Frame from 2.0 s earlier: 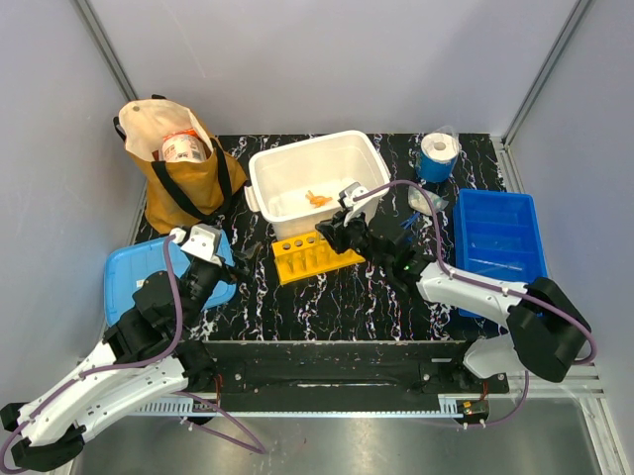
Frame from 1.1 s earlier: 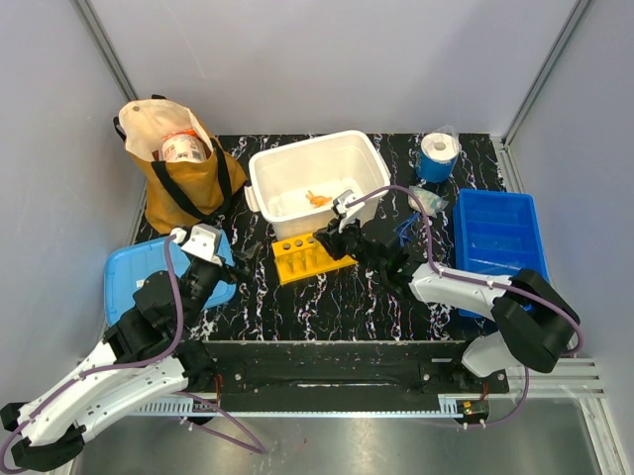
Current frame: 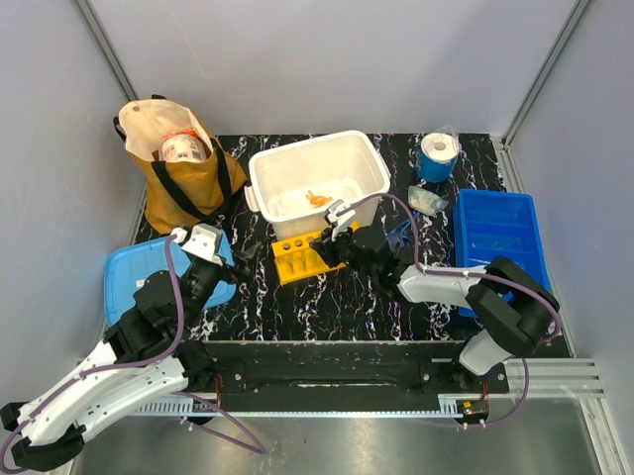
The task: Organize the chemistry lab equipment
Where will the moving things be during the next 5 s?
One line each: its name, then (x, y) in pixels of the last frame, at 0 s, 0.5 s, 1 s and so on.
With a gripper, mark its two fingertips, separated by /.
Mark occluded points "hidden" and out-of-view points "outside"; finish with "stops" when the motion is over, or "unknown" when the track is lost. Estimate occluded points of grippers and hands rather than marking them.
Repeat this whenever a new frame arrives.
blue-framed safety glasses: (399, 235) (399, 235) (399, 235) (399, 235) (399, 235) (399, 235) (401, 228) (398, 189) (385, 123) (326, 162) (313, 184)
robot's right gripper: (312, 242)/(314, 241) (313, 249)/(316, 247) (315, 239)/(322, 235) (370, 198)/(382, 201) (412, 216)/(422, 222) (406, 219)/(413, 224) (407, 224)/(407, 225) (425, 188)/(426, 188) (403, 124)/(403, 124) (338, 160)/(339, 160) (325, 179)/(325, 179)

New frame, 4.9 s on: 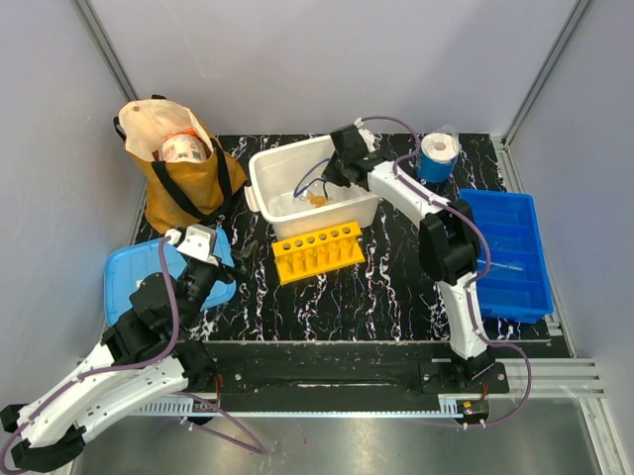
small clear plastic packet: hidden hidden hidden (427, 201) (427, 201) (427, 203) (429, 204) (428, 204) (426, 202) (418, 179) (358, 139)
robot's right gripper: (326, 177)/(326, 177) (324, 180)/(326, 181) (319, 157)/(329, 161) (370, 134)/(387, 138) (413, 180)/(430, 182) (421, 202)/(432, 203) (427, 204)/(427, 204) (425, 195)/(438, 196) (428, 204)/(432, 204) (428, 174)/(428, 174) (359, 139)/(359, 139)

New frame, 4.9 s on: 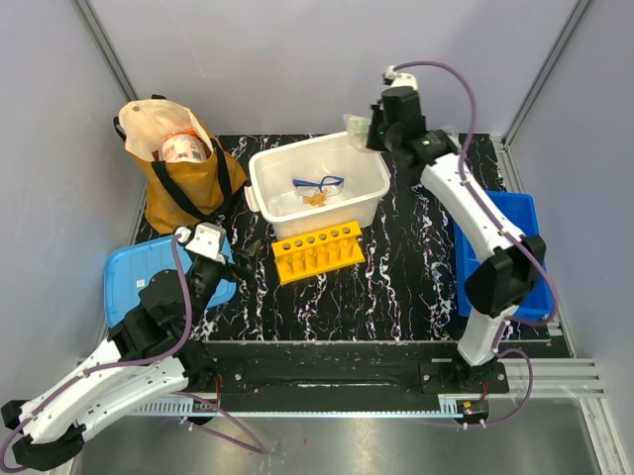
small clear plastic packet: (364, 133) (322, 182) (321, 188) (320, 195) stops
light blue box lid: (169, 279) (169, 279) (169, 279) (169, 279) (169, 279) (169, 279) (169, 279) (170, 279) (172, 276) (174, 270) (173, 255)
robot's left gripper: (219, 226)/(259, 240) (221, 226)/(260, 240) (225, 226)/(264, 240) (227, 231)/(266, 242) (200, 243)/(232, 240) (219, 260)/(239, 256) (226, 266)/(240, 264) (231, 272)/(238, 271) (236, 270)/(236, 270) (234, 261)/(234, 261) (221, 249)/(221, 249)
robot's right gripper: (372, 135)/(372, 135) (328, 179)/(329, 179) (322, 183)/(329, 181) (323, 164)/(350, 159) (349, 200)/(383, 193) (352, 195)/(386, 188) (354, 198)/(389, 191) (355, 198)/(388, 191) (354, 198)/(387, 192) (346, 202)/(378, 195) (334, 204)/(362, 197)

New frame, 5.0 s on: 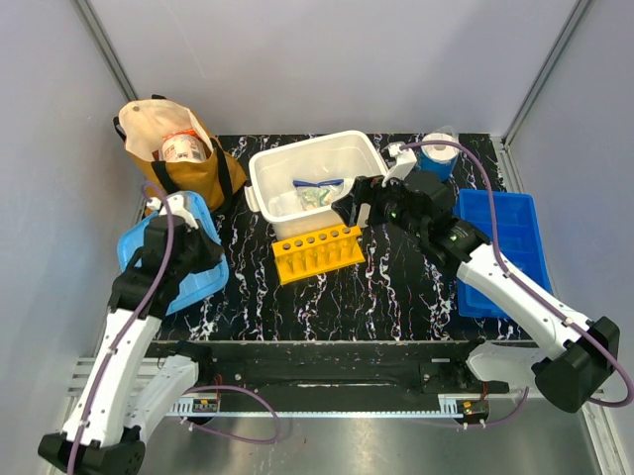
light blue box lid: (172, 254) (182, 232) (188, 201) (215, 185) (216, 177) (225, 160) (282, 121) (296, 144) (309, 164) (315, 162) (316, 164)
robot's left gripper: (221, 248)/(221, 248) (210, 230)/(210, 230) (210, 203)/(210, 203) (228, 180)/(228, 180) (229, 175)/(229, 175) (229, 182)/(232, 176) (233, 187)/(251, 183) (212, 176)/(237, 170) (232, 180)/(251, 172) (240, 185)/(258, 178) (250, 192)/(265, 186)
robot's right gripper: (334, 204)/(363, 197) (334, 198)/(362, 190) (275, 248)/(296, 217) (230, 266)/(255, 232) (224, 239)/(242, 219) (265, 194)/(271, 189) (314, 137)/(320, 132) (314, 148)/(315, 143) (316, 173)/(315, 169) (323, 169)/(322, 165) (319, 174)/(318, 170)

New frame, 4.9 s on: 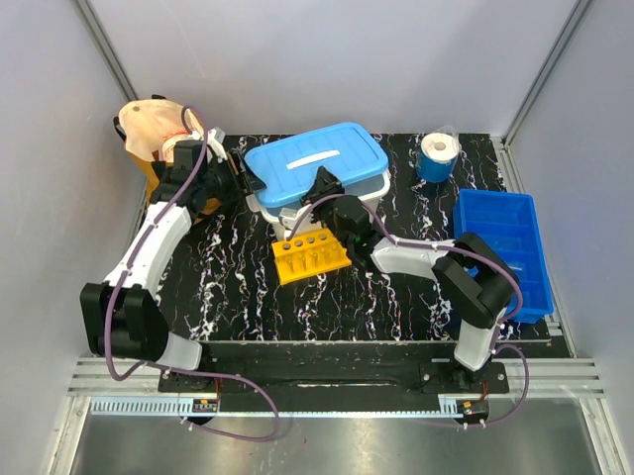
robot's right gripper: (320, 172)/(320, 168) (318, 183)/(318, 175) (326, 196)/(327, 174) (331, 209)/(343, 177) (354, 141)/(382, 127) (367, 164)/(381, 160) (367, 165)/(387, 164) (363, 150)/(390, 149) (365, 161)/(388, 164) (366, 163)/(386, 170) (362, 168)/(378, 179)

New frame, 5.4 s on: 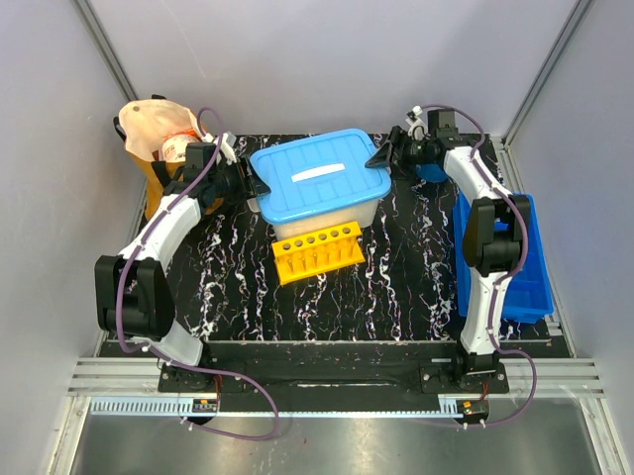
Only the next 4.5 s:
robot's left gripper: (257, 194)/(269, 190) (257, 194)/(269, 190) (257, 194)/(270, 189) (257, 193)/(270, 189) (257, 193)/(270, 189) (244, 196)/(271, 190) (246, 208)/(269, 200) (253, 207)/(272, 195) stops
robot's right gripper: (367, 167)/(380, 176) (370, 166)/(382, 171) (371, 164)/(384, 166) stops

